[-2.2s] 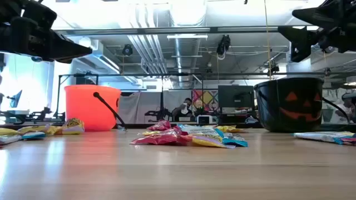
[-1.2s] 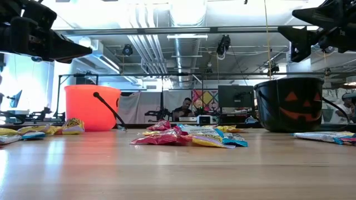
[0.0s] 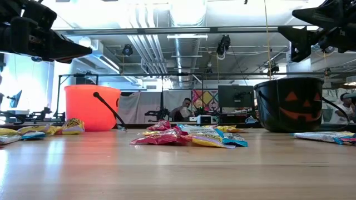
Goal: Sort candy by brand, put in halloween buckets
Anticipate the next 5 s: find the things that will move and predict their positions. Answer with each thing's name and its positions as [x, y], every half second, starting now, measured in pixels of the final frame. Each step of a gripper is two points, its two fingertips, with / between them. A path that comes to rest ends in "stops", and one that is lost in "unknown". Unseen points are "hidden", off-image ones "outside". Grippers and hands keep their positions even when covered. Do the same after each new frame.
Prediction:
robot's left gripper: [90, 52]/[90, 52] [90, 52]/[90, 52] [91, 40]/[91, 40] [93, 3]/[93, 3] [102, 16]/[102, 16] [104, 17]/[104, 17] [110, 16]/[110, 16] [114, 25]/[114, 25] [110, 20]/[110, 20] [111, 16]/[111, 16] [112, 17]/[112, 17]
robot's right gripper: [288, 25]/[276, 39] [288, 25]/[276, 39] [286, 20]/[275, 36] [260, 15]/[255, 30] [243, 33]/[242, 45] [241, 51]/[239, 61] [224, 49]/[221, 61] [199, 53]/[198, 63] [165, 86]/[166, 88] [160, 107]/[163, 107] [183, 113]/[184, 112]

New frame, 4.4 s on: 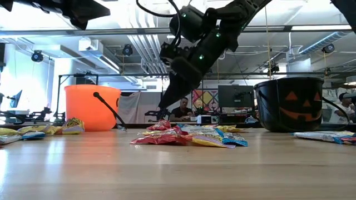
small yellow candy packet: [155, 133] [155, 133] [155, 133] [155, 130] [155, 124] [190, 86] [237, 71] [285, 64] hidden hidden hidden
robot's left gripper: [111, 14]/[111, 14] [111, 17]/[111, 17] [113, 19]/[113, 19] [115, 21]/[115, 21] [117, 20]/[117, 20] [119, 22]/[119, 22] [122, 23]/[122, 23] [125, 20]/[125, 20] [126, 20]/[126, 20] [132, 27]/[132, 27] [129, 43]/[129, 43]
robot's right gripper: [161, 107]/[163, 107] [182, 114]/[182, 113] [162, 119]/[165, 119] [160, 139]/[163, 137] [156, 130]/[157, 130] [190, 82]/[190, 82] [277, 53]/[278, 52] [299, 63]/[301, 63] [292, 65]/[301, 63] [254, 60]/[261, 61] [246, 49]/[250, 52]

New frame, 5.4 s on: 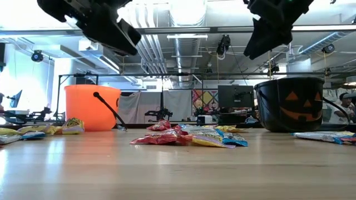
red candy packet: [157, 138] [157, 138] [157, 138] [157, 137] [157, 124] [151, 86] hidden hidden hidden hidden hidden
robot's left gripper: [134, 54]/[134, 54] [148, 79]/[145, 78] [163, 114]/[149, 119] [162, 135]/[154, 141] [159, 131]/[158, 132] [141, 55]/[141, 54] outside outside outside outside outside
robot's right gripper: [246, 57]/[250, 59] [244, 51]/[247, 55] stops

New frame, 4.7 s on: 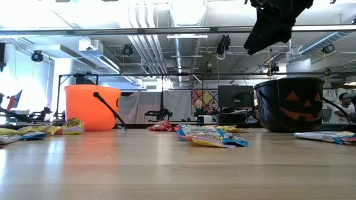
white and blue Hershey's bar: [200, 131] [200, 131] [200, 131] [200, 131] [200, 131] [200, 131] [200, 129] [199, 122] [191, 105] [185, 124] [179, 128]
robot's left gripper: outside outside outside [96, 19]/[85, 13] [111, 29]/[106, 23] [116, 29]/[115, 25] [120, 35]/[119, 31] [123, 33]/[122, 29] [132, 32]/[128, 24] [146, 67]/[145, 64] [147, 65]/[147, 63]
robot's right gripper: [246, 49]/[249, 54] [246, 50]/[249, 54] [233, 59]/[235, 61] [217, 87]/[214, 86] [215, 110]/[209, 107] [212, 132]/[206, 126] [210, 133]/[209, 132] [210, 115]/[210, 115] [195, 90]/[195, 90] [183, 74]/[183, 74] [187, 86]/[187, 86]

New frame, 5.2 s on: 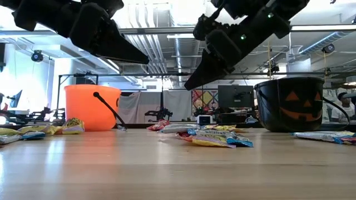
white and blue Hershey's bar: [179, 128] [179, 129] [179, 131] [178, 125] [174, 97] [167, 72] [162, 71] [156, 70] [139, 64] [114, 62] [105, 73]
robot's left gripper: [147, 62]/[147, 60] [147, 62]/[146, 60] [147, 62]/[146, 60] [147, 62]/[146, 60] [148, 62]/[144, 62] [151, 61]/[148, 68] [160, 59]/[159, 63] [159, 60]/[159, 61] [131, 61]/[131, 61] [112, 59]/[113, 59] [100, 74]/[100, 74]
robot's right gripper: [186, 89]/[187, 90] [180, 129]/[182, 124] [181, 134]/[182, 130] [181, 132]/[181, 130] [174, 96]/[176, 96] [165, 67]/[166, 71] [162, 60]/[163, 67] [160, 55]/[165, 71] [187, 48]/[193, 61] [187, 62]/[193, 71] [187, 63]/[193, 72]

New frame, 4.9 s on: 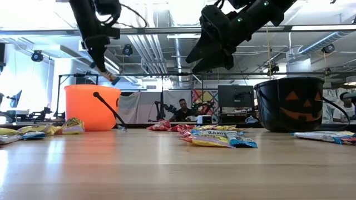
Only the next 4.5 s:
white and blue Hershey's bar: [215, 134] [215, 134] [215, 134] [215, 134] [215, 134] [215, 134] [215, 134] [215, 134] [216, 132] [218, 126]
robot's left gripper: [102, 72]/[102, 72] [91, 83]/[91, 83] [90, 88]/[92, 89] [93, 78]/[97, 80] [114, 40]/[118, 38] [123, 18]/[124, 12] [126, 19]/[125, 12] [128, 18]/[127, 12] [128, 18]/[127, 12] [127, 25]/[126, 19]
robot's right gripper: [187, 63]/[193, 72] [187, 63]/[193, 72] [187, 63]/[193, 72] [187, 64]/[193, 72] [187, 58]/[191, 69] [231, 59]/[230, 74] [264, 86]/[262, 92] [224, 130]/[221, 126] [224, 143]/[220, 138] [222, 134]/[221, 134]

